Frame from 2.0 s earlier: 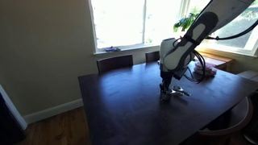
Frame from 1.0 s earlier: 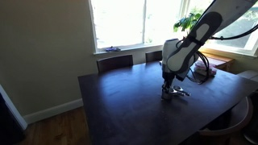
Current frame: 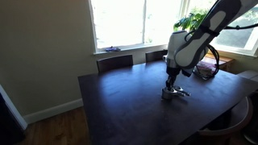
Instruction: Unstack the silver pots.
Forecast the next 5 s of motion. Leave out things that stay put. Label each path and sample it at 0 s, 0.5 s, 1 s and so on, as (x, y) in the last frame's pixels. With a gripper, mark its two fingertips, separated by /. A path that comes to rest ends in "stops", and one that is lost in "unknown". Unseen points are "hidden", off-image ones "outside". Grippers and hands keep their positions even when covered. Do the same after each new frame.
medium silver measuring cup: (168, 93) (168, 93) (168, 93) (168, 93) (168, 93) (168, 93) (168, 93) (169, 93) (170, 92) (171, 90) (172, 87)
gripper: (171, 87)/(169, 90) (170, 89)/(169, 91) (169, 91)/(168, 91) (168, 91)/(167, 92) (168, 92)/(167, 92) (168, 92)/(167, 93) (168, 93)/(167, 94) (168, 95)/(168, 96) (169, 95)/(168, 96) (168, 92)/(168, 93) (169, 89)/(168, 89)

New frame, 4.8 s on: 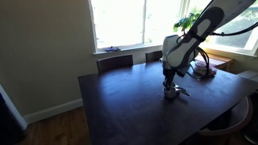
large silver measuring cup: (172, 93) (172, 93) (169, 91) (164, 89) (161, 87) (162, 88) (164, 89) stops
medium silver measuring cup: (172, 88) (172, 86) (168, 83) (164, 80) (162, 76) (163, 74) (163, 76) (163, 86) (164, 91) (162, 92) (157, 91)
gripper: (168, 90)/(168, 90) (169, 89)/(169, 89) (168, 89)/(167, 89) (160, 84)/(160, 84) (157, 78)/(157, 79) (158, 75)/(158, 75) (159, 77)/(159, 77) (158, 90)/(157, 90) (160, 97)/(160, 98) (160, 97)/(160, 97) (154, 95)/(154, 95)

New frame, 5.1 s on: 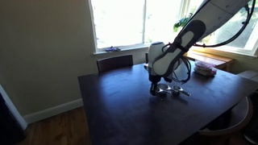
gripper: (154, 95)/(154, 95) (153, 96)/(153, 97) (153, 96)/(153, 98) (153, 91)/(152, 97) (155, 86)/(153, 94) (161, 82)/(158, 89) (172, 83)/(169, 89) (182, 85)/(177, 91) (184, 88)/(178, 93) (189, 88)/(182, 93) (190, 90)/(185, 94)

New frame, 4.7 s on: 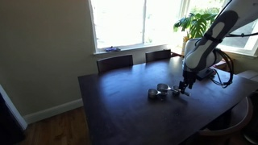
smallest silver measuring cup: (179, 90) (179, 90) (179, 90) (179, 90) (179, 90) (178, 89) (177, 88) (177, 85) (175, 81) (173, 77) (171, 73)
gripper: (190, 89)/(183, 93) (189, 91)/(186, 94) (190, 90)/(185, 94) (191, 90)/(184, 94) (188, 92)/(183, 95) (185, 92)/(183, 94) (184, 90)/(182, 92) (184, 88)/(181, 89) (181, 84)/(179, 85) (179, 79)/(177, 81) (177, 76)/(175, 77)

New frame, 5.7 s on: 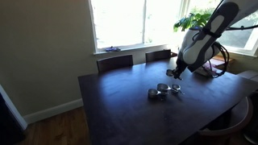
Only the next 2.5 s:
smallest silver measuring cup: (172, 74) (178, 76) (182, 81) (185, 85) stops
gripper: (178, 76)/(175, 78) (184, 79)/(181, 80) (190, 85)/(187, 86) (191, 89)/(188, 90) (191, 87)/(186, 89) (192, 84)/(183, 88)

